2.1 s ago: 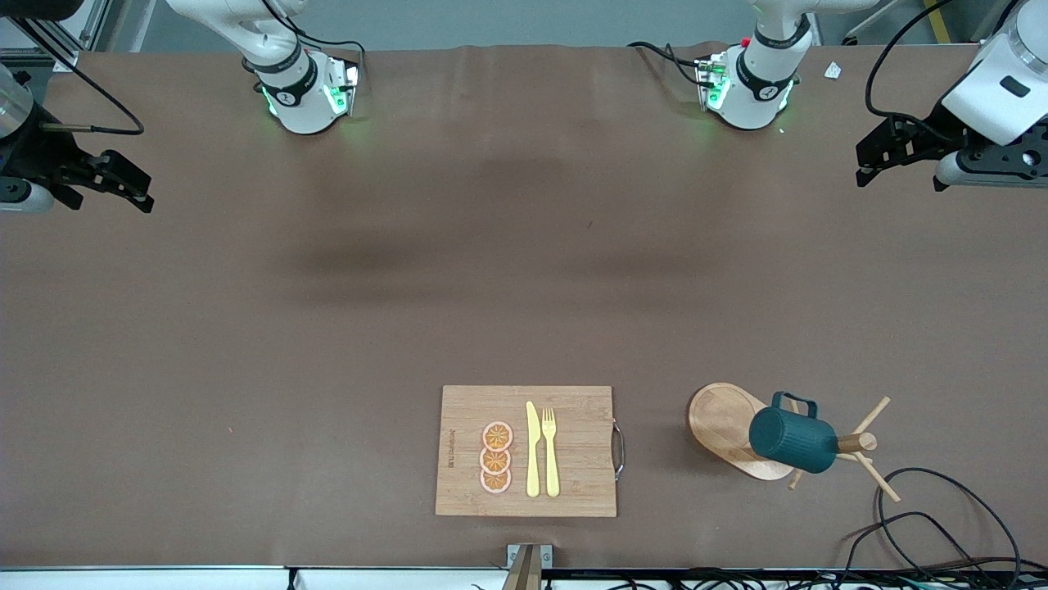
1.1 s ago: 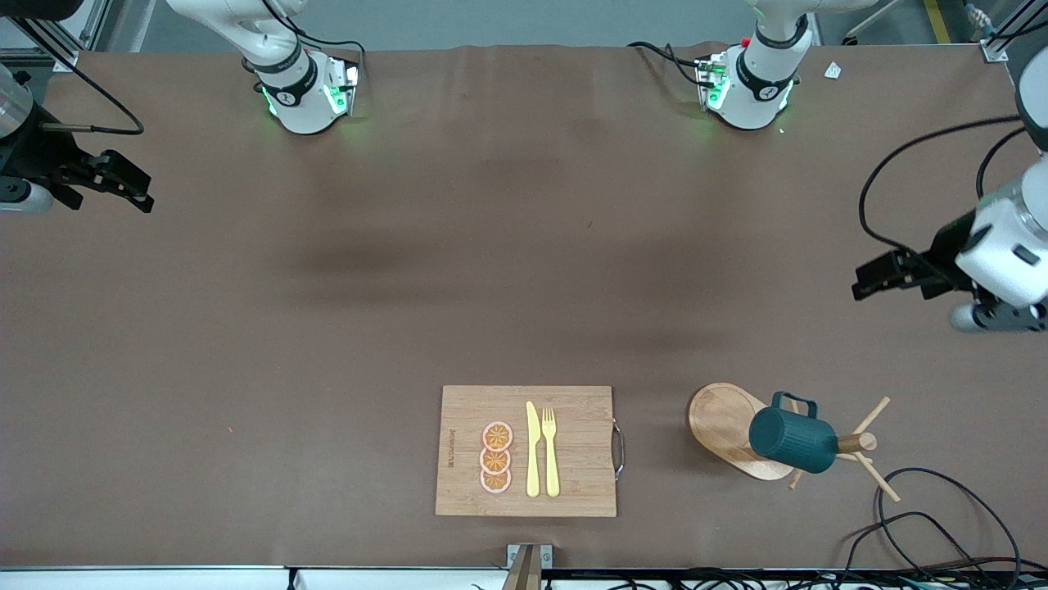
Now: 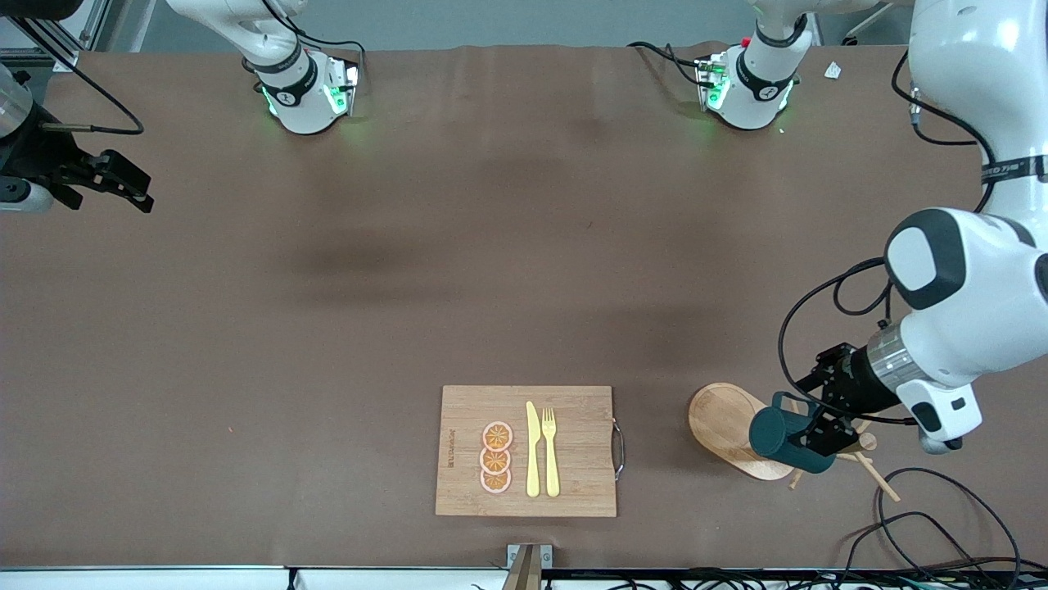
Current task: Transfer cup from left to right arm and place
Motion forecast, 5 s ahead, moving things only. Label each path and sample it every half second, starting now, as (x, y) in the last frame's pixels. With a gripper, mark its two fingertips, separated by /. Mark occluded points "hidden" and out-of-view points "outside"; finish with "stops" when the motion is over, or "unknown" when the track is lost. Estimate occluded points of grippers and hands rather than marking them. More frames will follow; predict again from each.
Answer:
dark teal cup: (792, 436) (792, 436) (792, 436) (792, 436) (792, 436) (791, 436) (789, 433) (786, 423) (796, 412) (781, 404) (730, 391)
robot's left gripper: (794, 441)/(801, 390) (796, 448)/(799, 399) (798, 453)/(797, 403) (798, 459)/(795, 408) (793, 459)/(789, 412) (792, 459)/(788, 414) (792, 459)/(788, 414) (786, 446)/(785, 401) (802, 438)/(801, 392) (795, 432)/(796, 386) (723, 409)/(740, 370)

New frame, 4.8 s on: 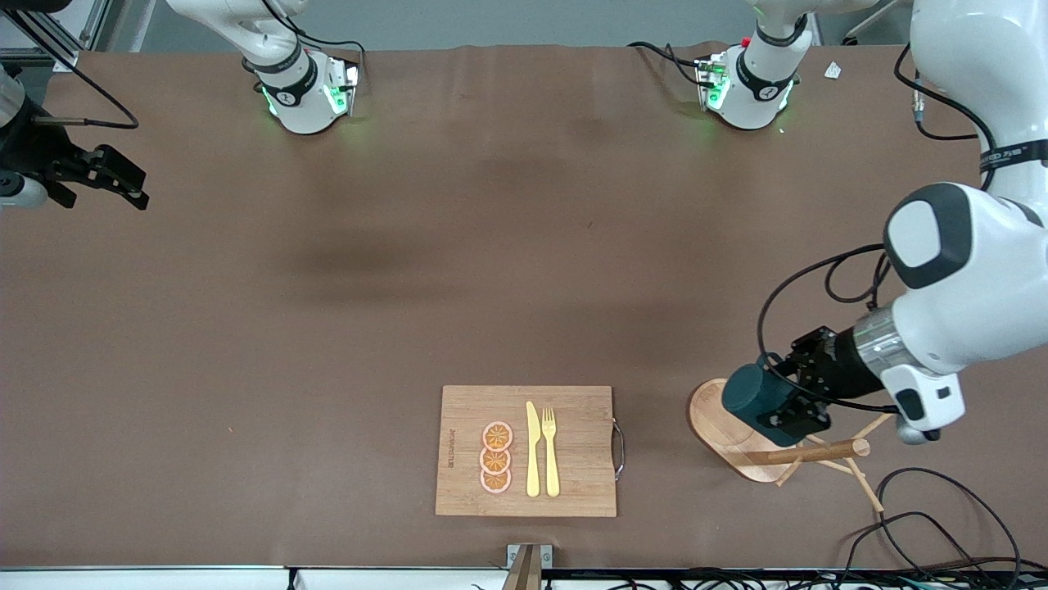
dark teal cup: (763, 398) (683, 379) (611, 355) (535, 327) (484, 313) (447, 303) (445, 299) stops
robot's left gripper: (762, 421)/(771, 378) (663, 386)/(691, 354) (579, 349)/(619, 329) (505, 322)/(545, 307) (459, 307)/(498, 299) (427, 294)/(465, 295) (426, 285)/(459, 291) (422, 266)/(461, 273) (407, 210)/(449, 209) (405, 189)/(453, 179) (498, 253)/(553, 232)
robot's right gripper: (76, 202)/(143, 204) (76, 202)/(143, 204) (76, 202)/(143, 203) (76, 202)/(143, 203) (76, 201)/(143, 202) (77, 201)/(143, 202) (77, 201)/(143, 202) (77, 201)/(143, 202) (77, 201)/(143, 202) (76, 201)/(143, 202) (111, 205)/(172, 203)

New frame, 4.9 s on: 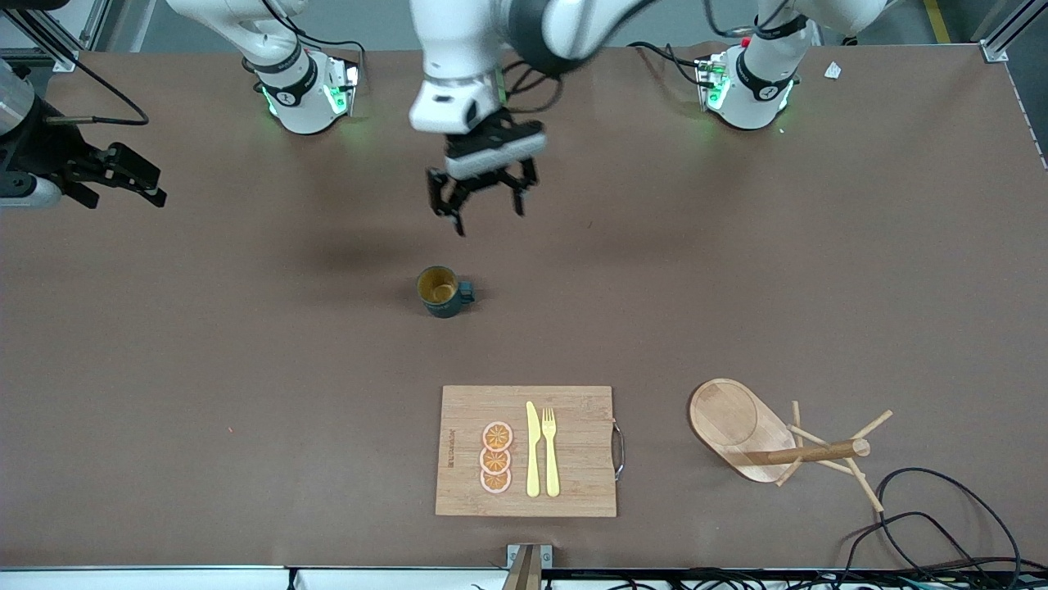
dark teal cup: (442, 292) (442, 292) (442, 292) (442, 292) (442, 292) (442, 292) (442, 292) (444, 292) (388, 284) (325, 274) (262, 265)
robot's left gripper: (460, 231)/(514, 213) (614, 295)/(673, 270) (753, 293)/(819, 277) (834, 244)/(905, 238) (857, 201)/(930, 199) (854, 182)/(926, 177) (871, 178)/(945, 180) (880, 176)/(954, 180) (881, 177)/(956, 180) (878, 179)/(953, 183) (874, 191)/(948, 193)
robot's right gripper: (98, 202)/(160, 201) (187, 226)/(243, 228) (334, 250)/(382, 256) (367, 277)/(411, 284) (395, 280)/(437, 286) (394, 279)/(435, 286) (408, 286)/(437, 295) (418, 290)/(429, 294) (420, 289)/(423, 290) (351, 261)/(354, 261) (229, 269)/(232, 269)

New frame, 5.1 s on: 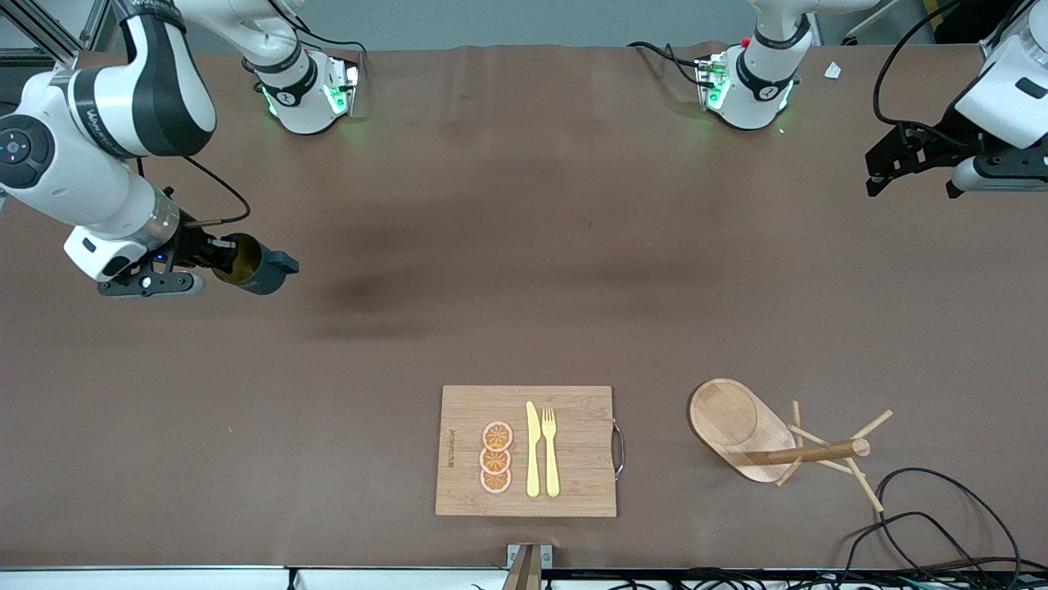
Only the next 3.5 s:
dark teal cup: (254, 264) (235, 265) (223, 270) (229, 284) stops
robot's right gripper: (225, 267)/(227, 267) (231, 255)/(234, 255) (192, 274)/(194, 274) (201, 285)/(203, 285) (176, 286)/(206, 284) (126, 275)/(173, 271) (81, 245)/(134, 244) (78, 194)/(140, 195)

